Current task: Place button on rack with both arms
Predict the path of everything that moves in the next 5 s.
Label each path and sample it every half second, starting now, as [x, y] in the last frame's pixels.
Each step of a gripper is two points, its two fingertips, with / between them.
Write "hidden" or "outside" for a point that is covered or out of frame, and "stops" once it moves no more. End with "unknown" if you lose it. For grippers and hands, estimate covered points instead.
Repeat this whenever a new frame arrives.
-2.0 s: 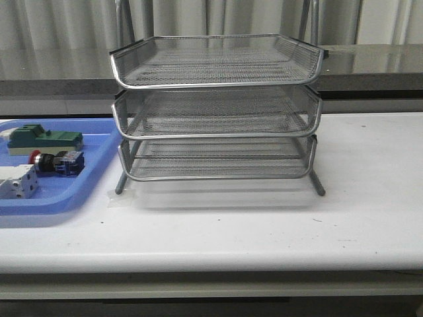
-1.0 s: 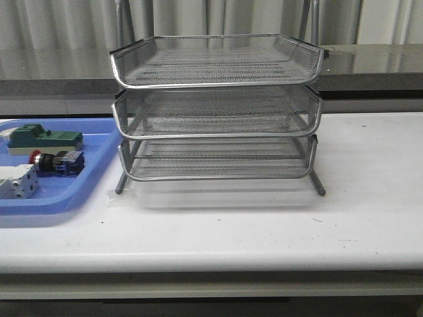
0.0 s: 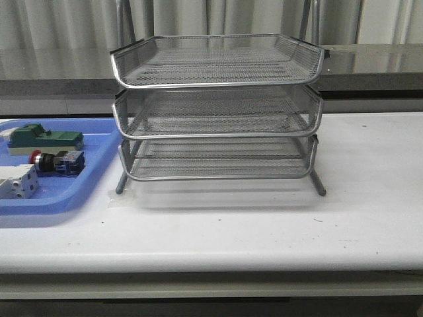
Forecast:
middle wire mesh tray: [217, 112] [217, 112] [217, 112] [217, 112] [217, 112] [217, 112] [217, 112] [216, 113] [216, 119] [217, 132] [218, 145]
robot's right gripper: outside [388, 83]/[414, 103] [348, 123]/[375, 143] [328, 122]/[352, 140] [324, 119]/[347, 138] [309, 126]/[330, 145] [288, 120]/[307, 140] [287, 125]/[297, 136] [292, 152]/[301, 164] [311, 181]/[321, 194] [329, 202]/[341, 217]

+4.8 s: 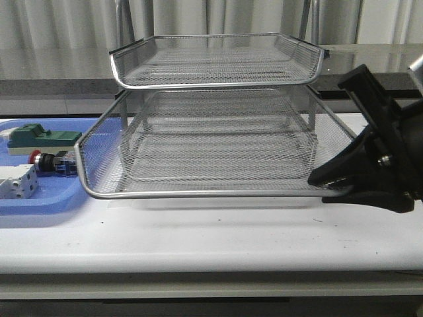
middle wire mesh tray: [218, 142] [219, 149] stops
robot's right gripper: [322, 198]/[333, 213] [333, 198]/[358, 224] [347, 191]/[392, 222] outside outside outside outside outside outside stops

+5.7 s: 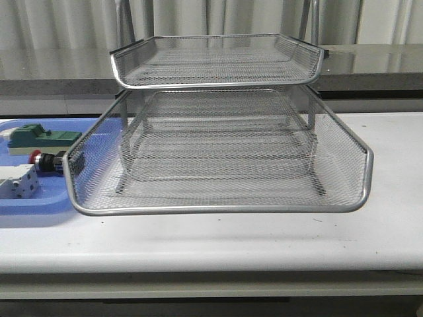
robot's left gripper: outside outside outside outside outside/[4, 50] [20, 95]/[37, 110] [45, 128]/[52, 145] [51, 149]/[54, 168] [55, 144]/[56, 165] [59, 168]/[59, 189] [60, 174]/[60, 187]

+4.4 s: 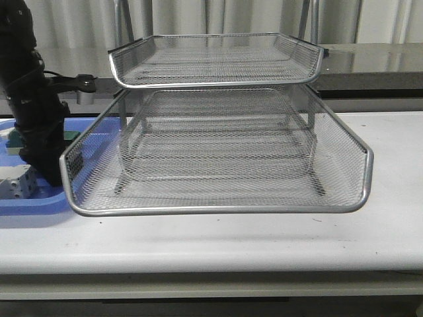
red-capped push button: [57, 162] [57, 162] [53, 142] [38, 78] [48, 24] [102, 17] [172, 74] [210, 121] [215, 139] [215, 147] [215, 147]
robot's left gripper: [58, 166]/[58, 187] [60, 171]/[60, 189] [61, 171]/[62, 181] [41, 83]/[46, 91] [22, 2]/[32, 8] [87, 5]/[92, 11] [192, 86]/[196, 96] [221, 138]/[228, 151] [221, 135]/[230, 152] [219, 125]/[231, 147] outside

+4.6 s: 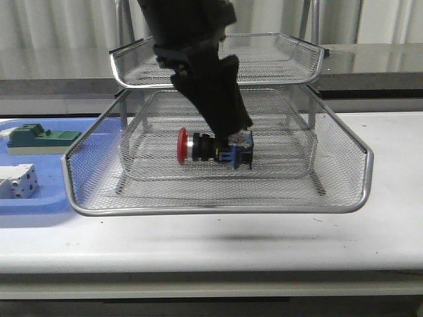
robot's left gripper: [219, 117]/[232, 138] outside outside outside outside outside outside outside stops
robot's right gripper: outside outside outside outside outside outside outside outside outside outside [369, 226]/[369, 226]

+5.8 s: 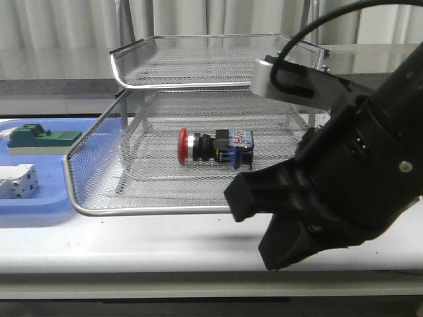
middle wire mesh tray: [218, 151] [217, 133] [217, 123] [217, 114] stops
red-capped push button: [215, 147] [217, 129] [216, 117] [215, 108] stops
robot's right gripper: [273, 258]/[273, 258] [262, 202]/[262, 202] [277, 153]/[277, 153] [276, 139]/[276, 139] [341, 72]/[341, 72] outside outside outside outside outside outside

